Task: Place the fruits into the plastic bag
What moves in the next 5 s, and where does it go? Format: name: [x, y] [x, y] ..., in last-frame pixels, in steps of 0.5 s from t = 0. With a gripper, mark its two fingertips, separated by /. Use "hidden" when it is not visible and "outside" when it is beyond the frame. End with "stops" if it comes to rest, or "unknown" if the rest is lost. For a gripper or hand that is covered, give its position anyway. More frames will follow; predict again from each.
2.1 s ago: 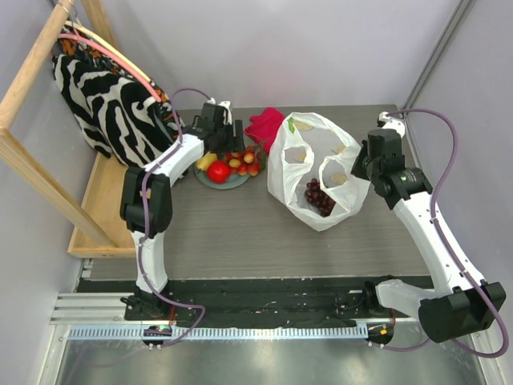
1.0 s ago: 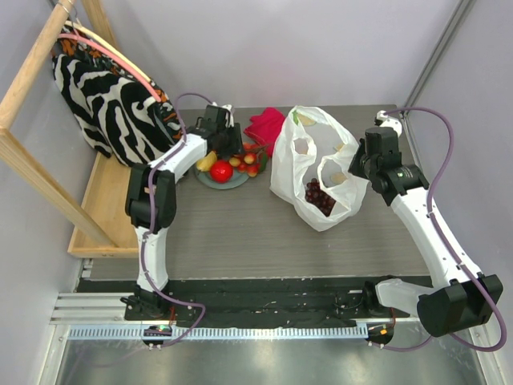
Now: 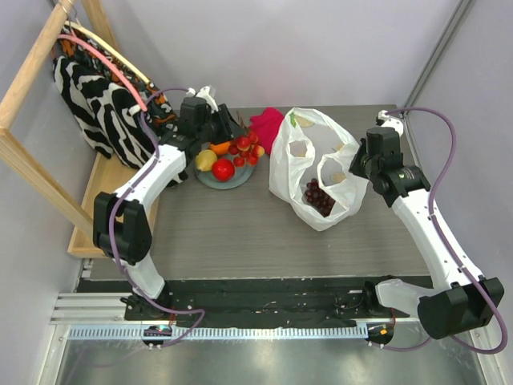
red lychee bunch: [246, 146] [249, 134] [290, 133] [319, 159] [298, 173] [292, 179] [294, 198] stops
white plastic bag: [317, 168] [317, 170] [316, 171] [315, 175] [310, 180] stops
robot's left gripper: [233, 133]/[242, 130] [238, 118]/[246, 116] [273, 109]/[280, 113] [311, 139]/[318, 143] [283, 159]/[293, 163] [281, 162]/[291, 167] [286, 181]/[296, 186] [285, 176]/[305, 186] [292, 166]/[310, 180] [235, 123]/[258, 125] [214, 135]/[239, 130]

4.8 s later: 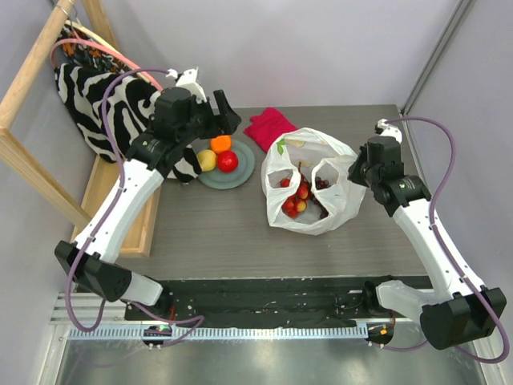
round red fruit: [227, 161] [227, 161] [227, 161] [227, 161] [227, 161] [227, 161] [231, 160] [237, 159] [244, 152] [271, 139] [300, 155]
robot's left gripper: [216, 121]/[240, 118] [214, 147]/[238, 143] [216, 155]/[239, 148] [217, 159]/[238, 152] [217, 166]/[236, 159] [218, 168]/[236, 162] [222, 165]/[238, 161] [223, 168]/[239, 163] [234, 165]/[250, 161] [250, 139]/[267, 139] [295, 160]/[312, 164]
robot's right gripper: [352, 170]/[352, 170] [350, 170]/[351, 170] [349, 167]/[349, 167] [344, 166]/[344, 166] [341, 167]/[341, 167] [340, 167]/[340, 167] [339, 167]/[339, 167] [339, 166]/[339, 166] [347, 166]/[347, 166] stops

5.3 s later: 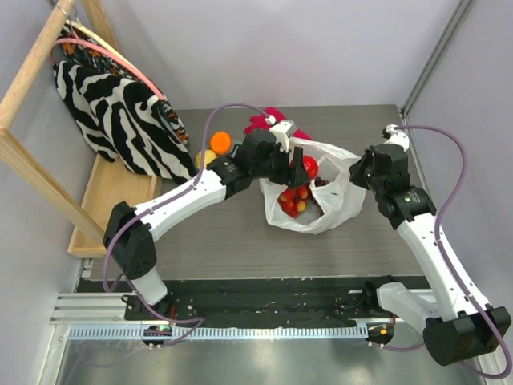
round red fruit: [305, 168] [297, 165] [304, 191] [307, 206] [304, 220] stops
robot's left gripper: [291, 172]/[308, 177] [283, 171]/[302, 176] [296, 194]/[313, 200] [297, 210]/[313, 217] [298, 204]/[320, 213] [295, 186]/[314, 201] [248, 148]/[275, 155] [220, 148]/[249, 154] [206, 159]/[232, 165] [199, 154]/[225, 160] [195, 158]/[219, 163]
robot's right gripper: [353, 168]/[353, 168] [354, 174]/[354, 174] [354, 174]/[354, 174] [352, 175]/[352, 175] [352, 175]/[352, 175] [352, 176]/[352, 176] [351, 176]/[352, 176] [350, 174]/[350, 175] [349, 177]/[349, 177] [346, 178]/[346, 179] [345, 177]/[345, 177]

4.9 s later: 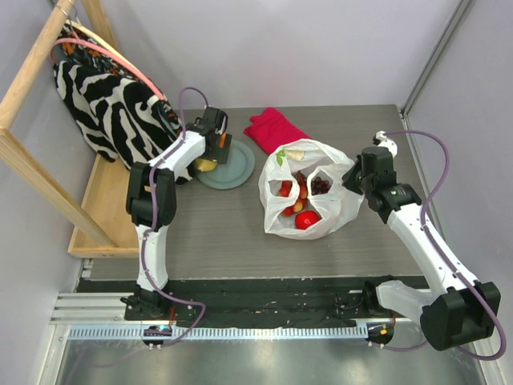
yellow pear: [206, 160] [207, 162] [209, 163] [211, 167] [235, 166] [273, 167] [305, 186] [295, 202] [301, 202] [310, 207] [310, 204]
robot's left gripper: [195, 157]/[219, 162] [197, 161]/[219, 166] [198, 164]/[217, 169] [202, 166]/[222, 170] [228, 167]/[247, 171] [262, 170]/[279, 178] [301, 190]/[317, 198] [288, 203]/[306, 210] [296, 198]/[314, 205] [309, 207]/[326, 216] [301, 210]/[323, 220]

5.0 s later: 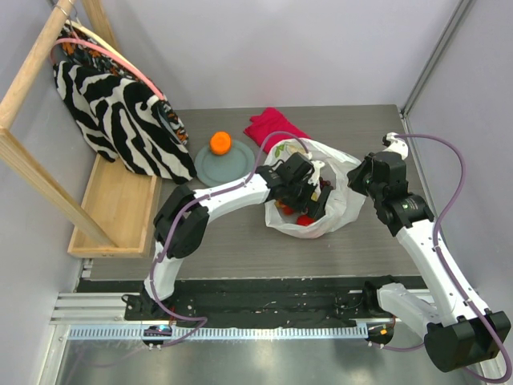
orange: [220, 143] [220, 143] hidden hidden [220, 143] [220, 143] [221, 144] [223, 145] [228, 144] [252, 133] [293, 149]
robot's left gripper: [301, 209]/[323, 220] [295, 192]/[317, 207] [261, 155]/[287, 163] [223, 133]/[252, 134] [211, 137]/[237, 138] [209, 138]/[233, 140] [210, 143]/[234, 144] [214, 145]/[233, 146] [219, 143]/[239, 142] [245, 133]/[265, 133] [281, 145]/[303, 151]
robot's right gripper: [351, 174]/[351, 174] [351, 174]/[351, 174] [352, 174]/[352, 174] [353, 174]/[353, 174] [351, 175]/[351, 175] [347, 169]/[347, 169] [344, 165]/[345, 166] [344, 166]/[344, 166] [344, 165]/[344, 165] [347, 165]/[347, 165] [348, 167]/[348, 167]

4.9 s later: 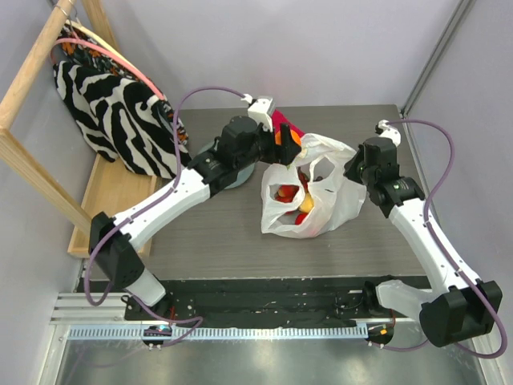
red lychee bunch: [292, 192] [292, 195] [292, 195] [292, 196] [292, 196] [292, 194] [294, 193] [294, 192] [307, 177] [301, 179] [291, 183]
round red fruit: [305, 222] [305, 222] [305, 222] [305, 222] [305, 222] [305, 222] [305, 222] [305, 222] [323, 201] [314, 197] [301, 201]
yellow pear: [307, 203] [308, 204] [308, 204] [309, 204] [309, 204] [309, 205] [309, 205] [309, 205] [328, 186] [323, 189] [312, 197]
orange: [288, 143] [311, 168] [299, 178] [295, 186] [303, 183] [321, 180] [326, 180] [324, 179] [327, 166] [325, 171] [322, 178]
white plastic bag: [312, 186] [312, 188] [312, 191] [313, 192] [313, 192] [313, 191] [313, 189] [315, 185] [320, 160] [313, 163] [305, 171]
dark grape bunch: [317, 187] [320, 188] [321, 188] [321, 188] [321, 188] hidden hidden hidden hidden hidden [301, 191]
robot's left gripper: [277, 142]/[299, 147] [302, 168]/[322, 177] [290, 180]/[310, 189] [291, 181]/[310, 190] [289, 182]/[312, 194] [297, 174]/[319, 189] [264, 165]/[289, 176] [272, 190]/[275, 191] [289, 150]/[290, 150] [280, 159]/[280, 158] [271, 149]/[271, 148]
robot's right gripper: [348, 166]/[348, 166] [350, 170]/[350, 170] [356, 172]/[357, 172] [357, 172]/[357, 172] [356, 172]/[357, 172] [356, 172]/[356, 172] [354, 173]/[354, 173] [354, 173]/[354, 173] [364, 130]/[365, 130] [343, 154]/[359, 157] [298, 166]/[316, 158]

